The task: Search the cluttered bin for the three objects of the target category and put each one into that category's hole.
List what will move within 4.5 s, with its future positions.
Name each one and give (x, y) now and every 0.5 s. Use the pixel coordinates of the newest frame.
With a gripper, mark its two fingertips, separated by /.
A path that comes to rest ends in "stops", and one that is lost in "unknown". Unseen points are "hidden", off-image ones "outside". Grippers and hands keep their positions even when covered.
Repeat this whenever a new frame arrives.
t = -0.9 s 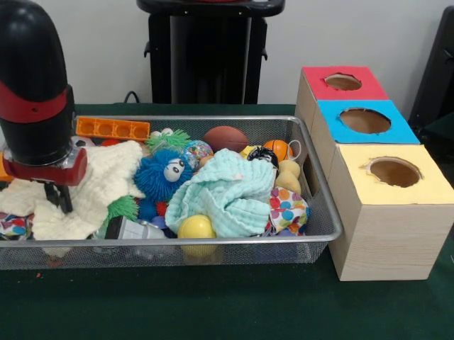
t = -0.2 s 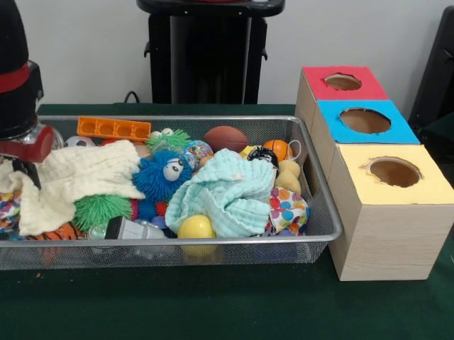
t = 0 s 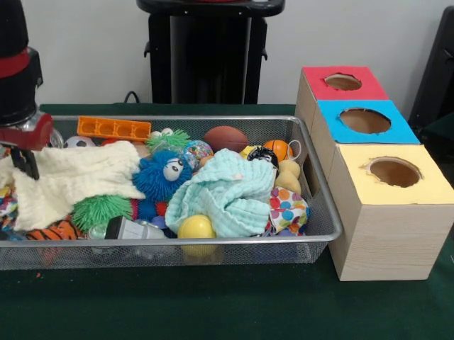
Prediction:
cream knitted cloth: (70, 181) (73, 170) (114, 167) (150, 161) (168, 149) (176, 154) (178, 156) stops
crumpled polka-dot paper: (6, 204) (21, 200) (108, 208) (165, 197) (198, 174) (211, 177) (215, 170) stops
gripper: (24, 185)/(24, 185) (34, 151)/(34, 151) (101, 143)/(101, 143) (173, 144)/(173, 144) (189, 123)/(189, 123) (200, 100)/(193, 99) (213, 100)/(186, 98) (199, 103)/(172, 100) (131, 111)/(105, 106) (71, 119)/(46, 113)

